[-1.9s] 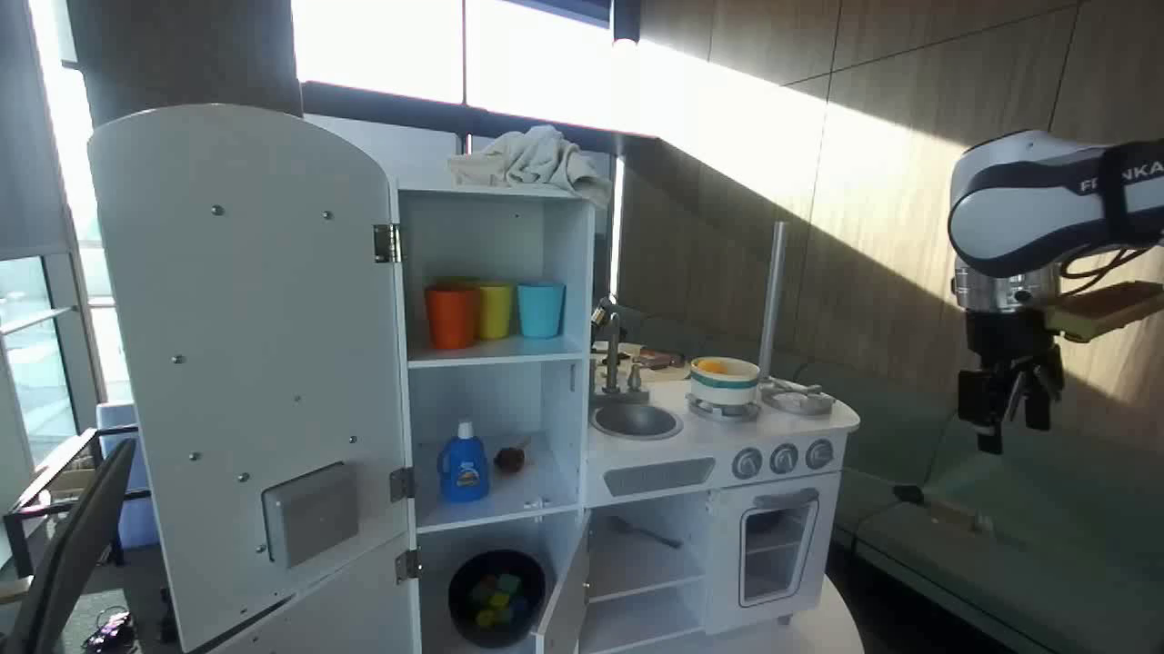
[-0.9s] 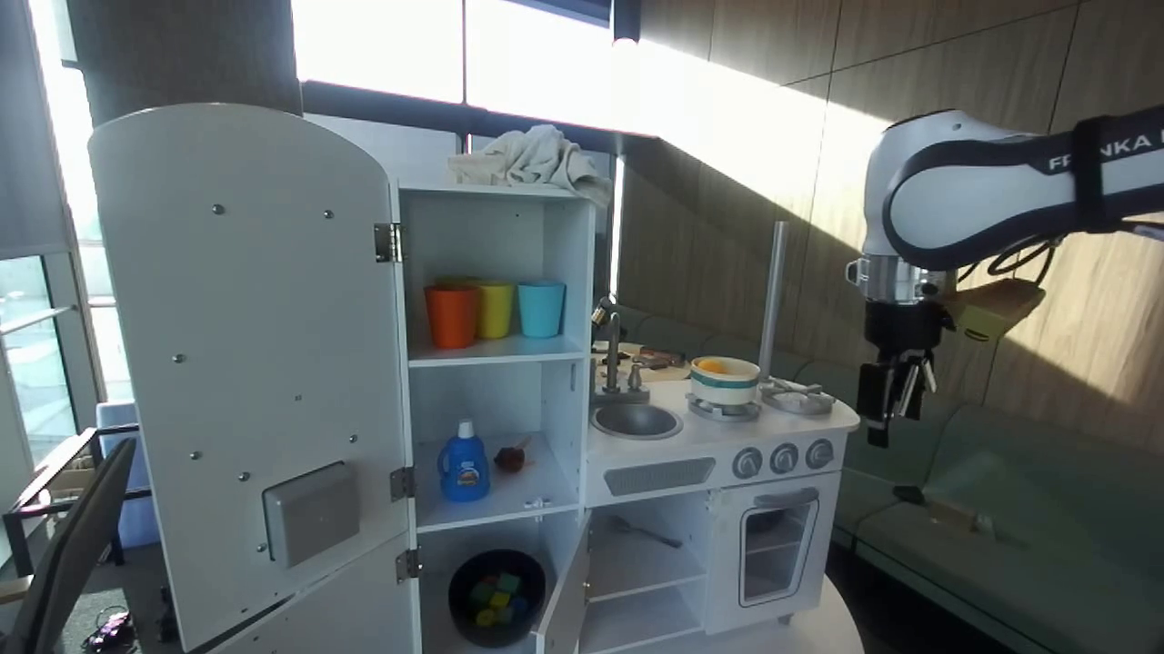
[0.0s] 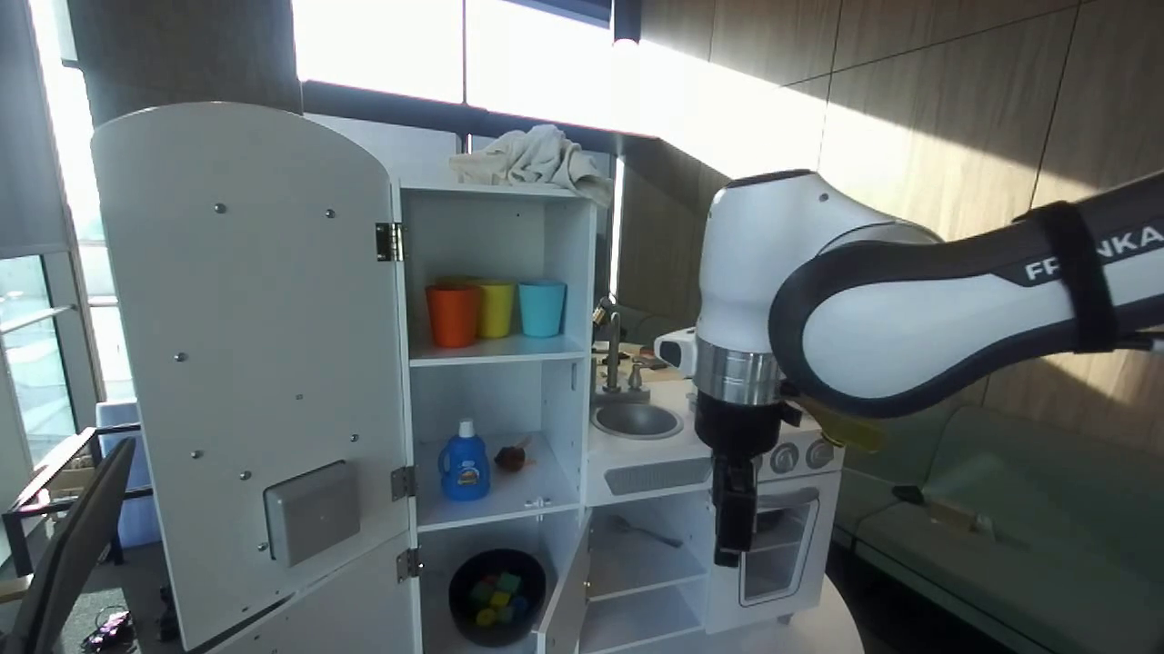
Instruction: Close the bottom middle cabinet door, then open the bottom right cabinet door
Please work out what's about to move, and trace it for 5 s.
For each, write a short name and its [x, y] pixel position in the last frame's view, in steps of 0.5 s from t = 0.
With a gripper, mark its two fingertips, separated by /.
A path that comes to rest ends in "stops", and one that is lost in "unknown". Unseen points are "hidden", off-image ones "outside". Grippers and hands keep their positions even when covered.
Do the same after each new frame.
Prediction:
gripper: [722, 497]/[727, 557] [639, 526]/[660, 592] [570, 532]/[587, 597] [531, 563]/[543, 627] [539, 555]/[543, 614] [570, 548]/[573, 602] [609, 524]/[611, 573] [580, 527]/[586, 583] [558, 571]/[567, 632] [556, 571]/[585, 627] [533, 568]/[563, 624]

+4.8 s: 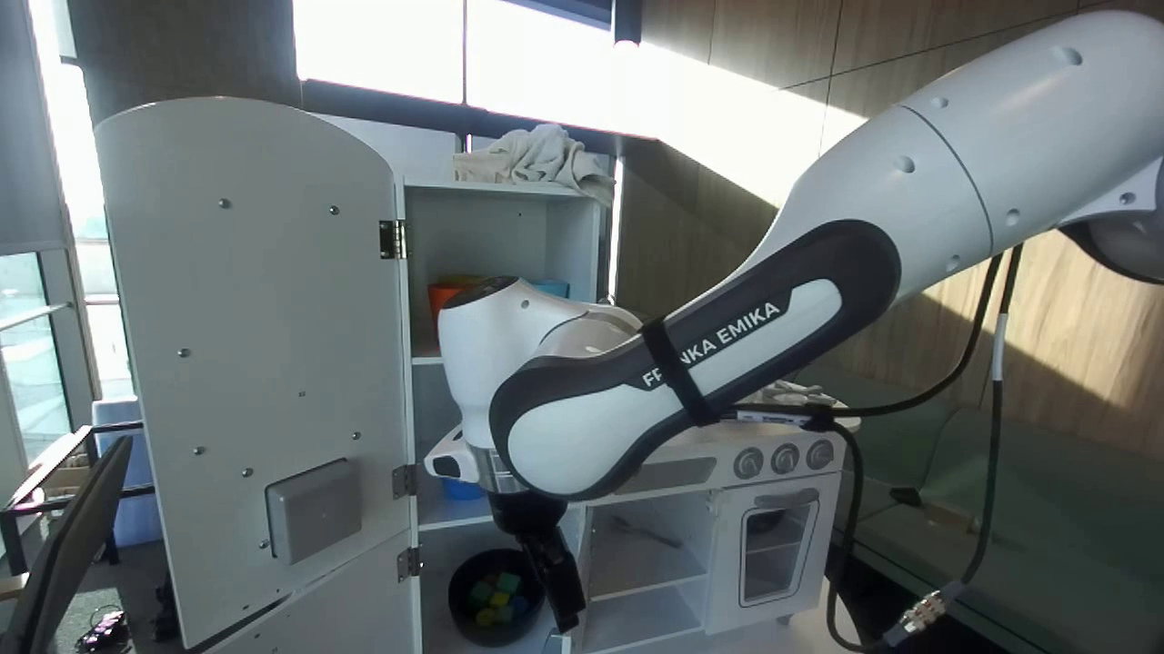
white cabinet door with grey handle: [578, 619] [578, 619] [578, 619] [600, 613] [636, 602] [659, 586] [662, 580] stops
gripper: [537, 565]/[568, 621] [528, 582]/[552, 639] [523, 577]/[531, 636] [562, 555]/[569, 608] [622, 571]/[638, 620] [663, 537]/[675, 581] [700, 500]/[703, 538] [694, 511]/[696, 550] [703, 551]/[716, 600] [703, 555]/[718, 607] [687, 579]/[697, 633]

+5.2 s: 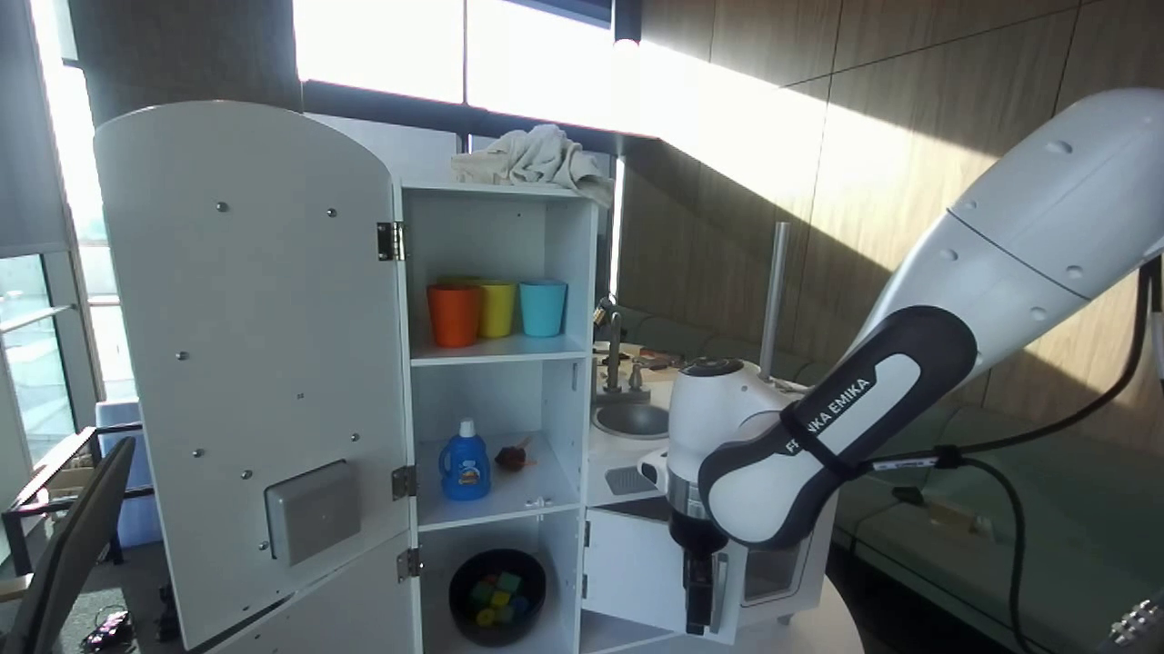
white cabinet door with grey handle: [662, 576] [655, 566] [652, 559] [650, 553] stops
gripper: [690, 577]/[695, 630] [699, 576]/[695, 626] [685, 557]/[674, 603] [676, 546]/[660, 587] [682, 546]/[664, 586] [704, 587]/[691, 634] [746, 574]/[737, 623] [779, 546]/[778, 596] [776, 545]/[780, 596] [771, 496]/[776, 545] [779, 482]/[777, 528]

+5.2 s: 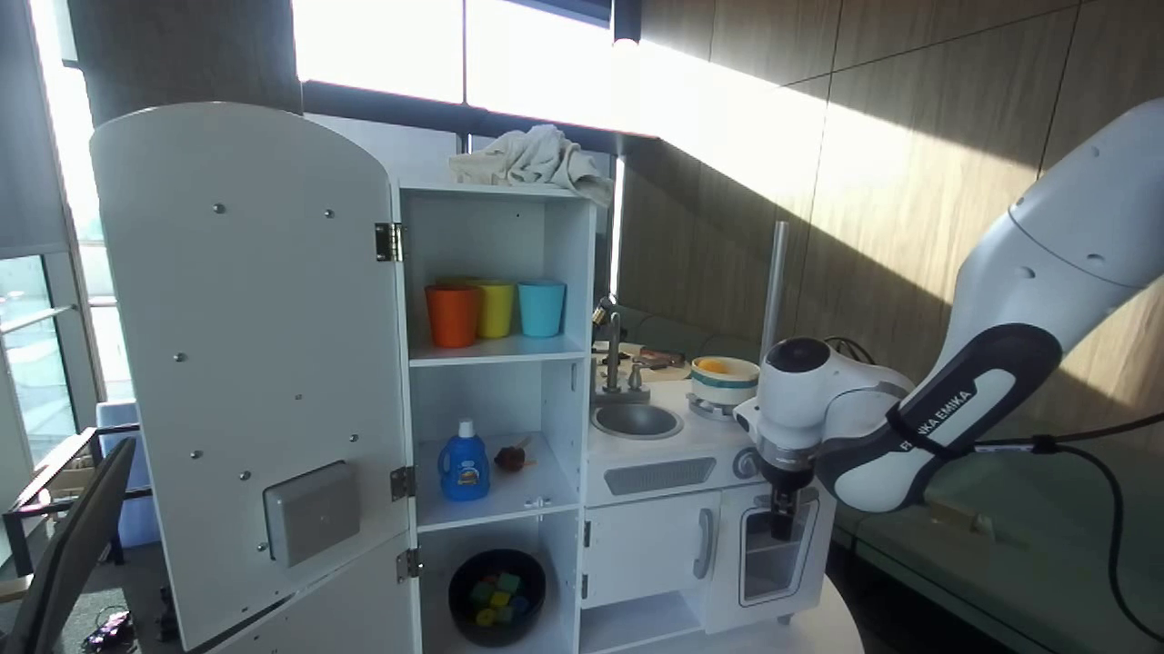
white cabinet door with window: [773, 550] [773, 550] [773, 550] [773, 551] [778, 558] [803, 579] [818, 584] [829, 585] [829, 585] [833, 585] [853, 584]
gripper: [782, 491]/[779, 537] [778, 489]/[772, 534] [776, 498]/[769, 543] [776, 498]/[769, 543] [792, 501]/[787, 548] [831, 509]/[829, 558] [877, 482]/[867, 532] [855, 454]/[832, 501] [796, 527]/[770, 569] [804, 557]/[771, 589] [846, 558]/[807, 585]

